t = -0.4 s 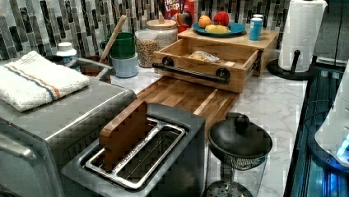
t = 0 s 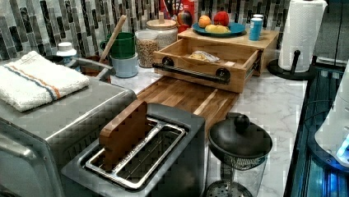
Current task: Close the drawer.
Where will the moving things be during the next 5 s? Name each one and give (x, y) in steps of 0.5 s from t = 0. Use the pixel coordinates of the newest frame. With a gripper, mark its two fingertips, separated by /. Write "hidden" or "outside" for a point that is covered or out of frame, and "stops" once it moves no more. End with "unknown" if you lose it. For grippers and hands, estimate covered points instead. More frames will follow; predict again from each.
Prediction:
wooden drawer with black handle: (205, 64) (205, 64) (205, 64) (205, 64) (205, 64) (205, 64) (205, 64) (206, 63) (208, 61) (214, 57) (217, 55)
black robot gripper: (168, 17)/(182, 12) (167, 32)/(181, 27) (166, 48)/(180, 42) (165, 63)/(175, 59) (160, 73)/(164, 71) (170, 81)/(172, 80) (180, 82)/(182, 81) (185, 82)/(188, 81) (190, 81)/(192, 79) (198, 74)/(200, 72) (204, 69)/(206, 67)

